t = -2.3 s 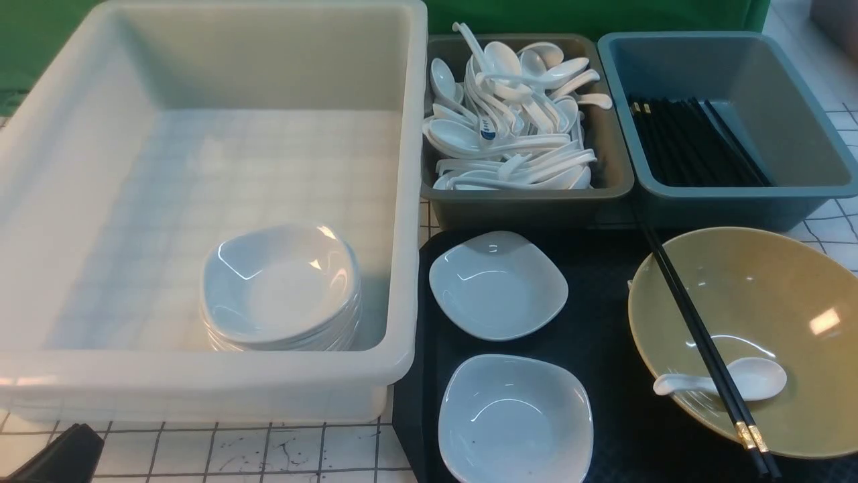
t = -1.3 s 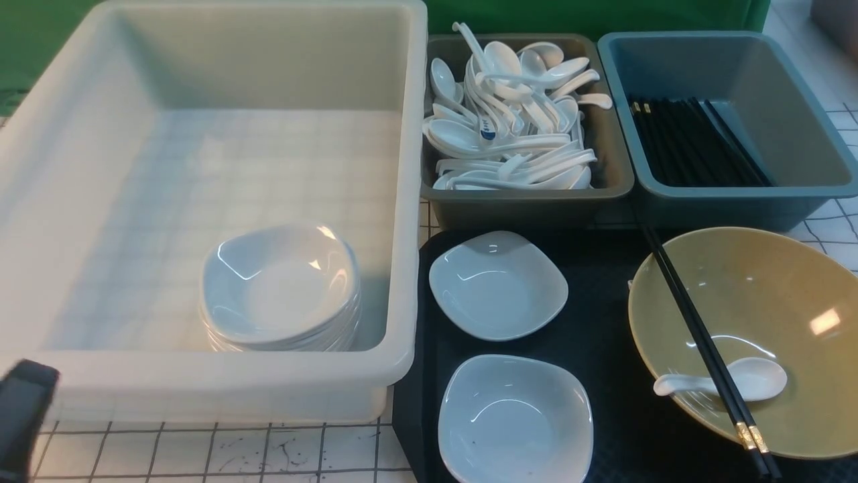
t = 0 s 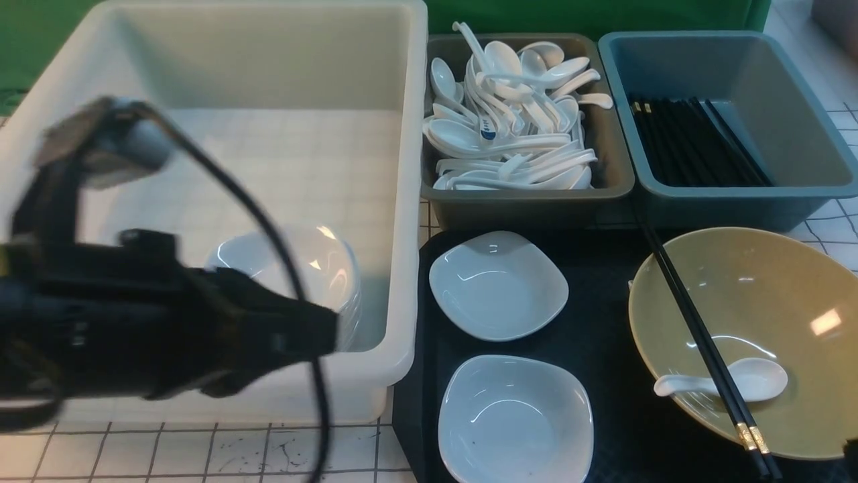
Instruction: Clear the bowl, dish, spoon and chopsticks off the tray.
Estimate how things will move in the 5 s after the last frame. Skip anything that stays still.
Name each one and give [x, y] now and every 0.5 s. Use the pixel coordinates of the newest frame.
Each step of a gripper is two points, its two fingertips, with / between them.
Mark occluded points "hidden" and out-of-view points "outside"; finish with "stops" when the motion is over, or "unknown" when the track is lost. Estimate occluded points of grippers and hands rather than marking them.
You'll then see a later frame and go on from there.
black chopsticks: [709, 352] [709, 352] [709, 352] [720, 352] [766, 235] [717, 78] [699, 129] [696, 142] stops
robot's left gripper: [324, 335]/[325, 335] [425, 358]/[426, 358] [424, 375]/[424, 375] [427, 371]/[427, 371] [445, 305]/[445, 305] [458, 168]/[458, 168] [457, 143]/[457, 143] [436, 205]/[436, 205] [414, 278]/[414, 278] stops
robot's right gripper: outside [723, 273]/[750, 265] [684, 277]/[723, 274] [675, 305]/[701, 302] [729, 186]/[737, 185] [716, 26]/[723, 27] [704, 69]/[731, 74] outside [788, 275]/[798, 238] [740, 336]/[744, 289] [715, 353]/[712, 308]

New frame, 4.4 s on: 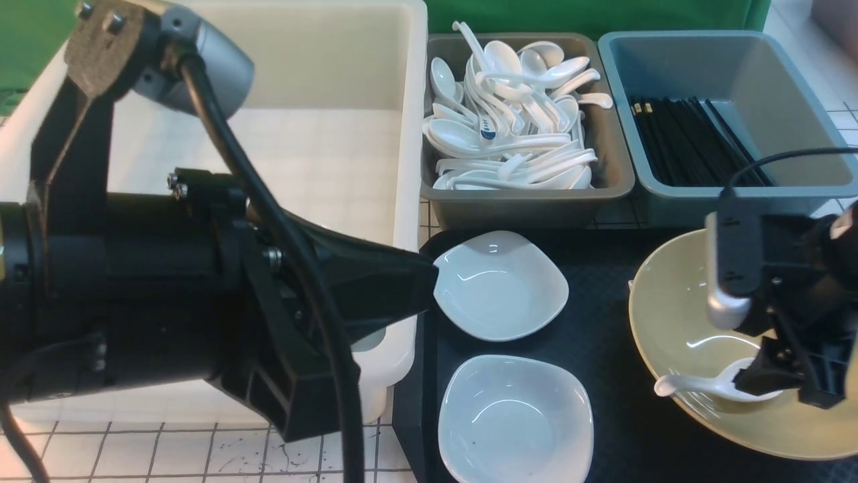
short white spoon: [731, 381] [723, 377] [696, 357] [634, 148] [539, 67] [548, 78] [563, 87] [563, 87] [563, 87] [563, 87] hidden
large yellow bowl: [761, 342] [761, 342] [761, 342] [761, 342] [761, 342] [761, 342] [761, 342] [761, 342] [764, 336] [770, 322] [556, 78]
robot's left gripper: [419, 281]/[419, 281] [419, 281]/[419, 281] [421, 282]/[421, 282] [421, 224]/[421, 224] [277, 88]/[277, 88] [275, 101]/[275, 101] [285, 147]/[286, 147] [343, 261]/[343, 261] [383, 285]/[383, 285] [370, 286]/[370, 286] [225, 211]/[225, 211]
robot's right gripper: [748, 330]/[754, 282] [720, 349]/[718, 303] [707, 339]/[705, 309] [658, 131]/[679, 109] outside [538, 18]/[579, 1] outside [706, 213]/[711, 211] [642, 358]/[684, 322] [663, 357]/[680, 341] [519, 35]/[524, 28]

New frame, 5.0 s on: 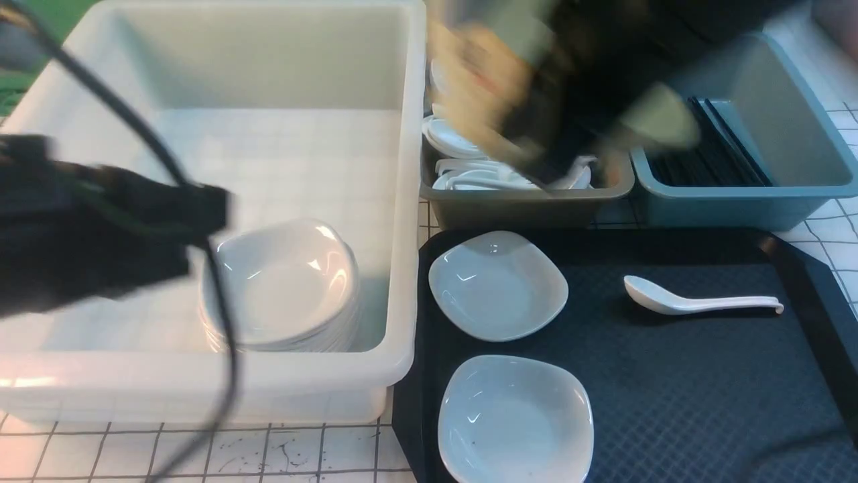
large yellow bowl: [556, 78] [185, 51] [165, 92] [145, 134] [140, 166] [146, 193] [150, 205] stops
robot's left gripper: [225, 211]/[225, 211] outside outside outside outside outside outside outside [213, 277]/[213, 277] [394, 305]/[394, 305] [389, 309]/[390, 310]
robot's right gripper: [519, 35]/[524, 28] [202, 38]/[204, 33] [163, 98]/[165, 93] [176, 147]/[177, 142] [166, 163]/[168, 155] [157, 163]/[166, 125] [140, 127]/[153, 79] outside [599, 37]/[602, 34] [789, 256]/[792, 255] [784, 235]/[790, 231]

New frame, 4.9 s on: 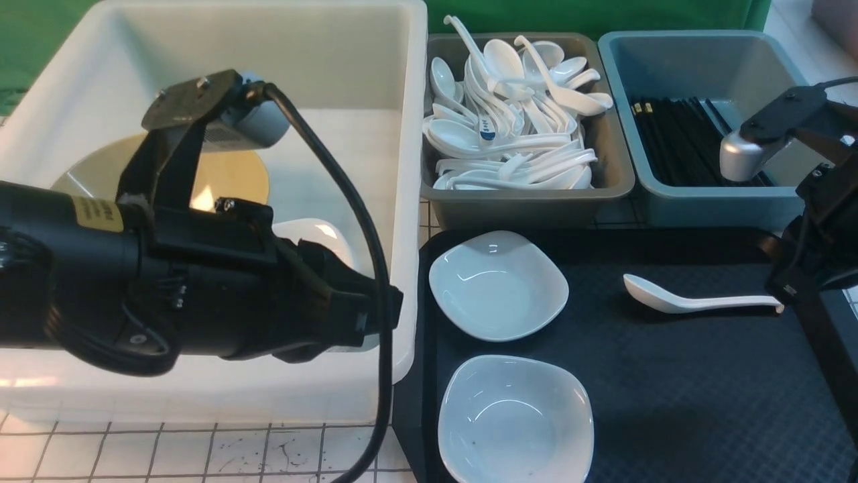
long white spoon: [693, 299] [693, 299] [695, 304] [696, 308] [711, 305] [662, 167] [592, 70] [540, 56] [539, 63] stops
robot's left gripper: [389, 309]/[390, 310] [389, 309]/[390, 309] [390, 313]/[390, 313] [390, 299]/[391, 300] [391, 285]/[391, 285] [401, 175]/[401, 175] [395, 119]/[396, 119] [381, 89]/[382, 89] [403, 134]/[403, 134] [457, 226]/[458, 226] [555, 458]/[555, 459]
robot's right gripper: [786, 240]/[791, 237] [758, 247]/[775, 229] [726, 294]/[738, 248] [721, 299]/[723, 277] [726, 298]/[728, 288] [709, 157]/[719, 150] [591, 3]/outside [566, 22]/[587, 19] outside outside outside

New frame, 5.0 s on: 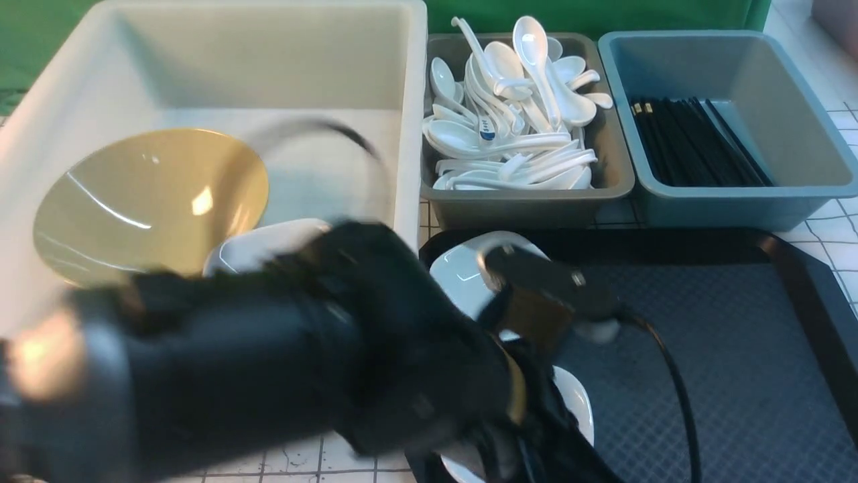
small white dish: [516, 423] [516, 423] [516, 423] [514, 424] [563, 392] hidden [249, 235] [267, 257] [279, 272] stops
robot's left gripper: [555, 458]/[555, 459] [593, 444]/[622, 465] [548, 451]/outside [552, 453]/[564, 465] [669, 368]/[672, 370] [319, 193]/[321, 195] [303, 262]/[305, 263] [298, 268]/[319, 288] [282, 266]/[327, 292] [539, 282]/[539, 282] [543, 303]/[572, 329]

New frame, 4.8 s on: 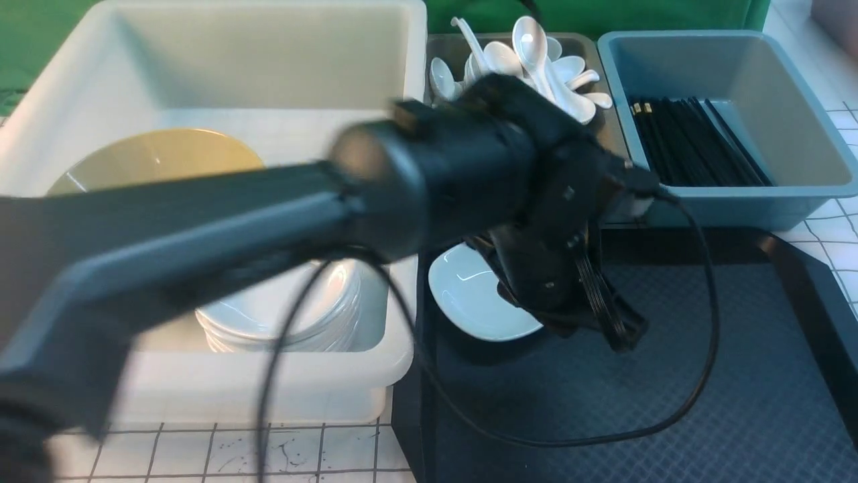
small white dish: [499, 286] [495, 282] [491, 279] [534, 272] [503, 256] [313, 231] [254, 241] [269, 264] stops
robot's left gripper: [563, 314]/[575, 323] [526, 295]/[560, 326] [534, 309]/[548, 322] [603, 307]/[605, 309] [634, 240]/[636, 242] [299, 169]/[301, 171] [296, 279]/[297, 281] [295, 257]/[322, 297] [287, 288]/[298, 293] [217, 393]/[217, 393] outside

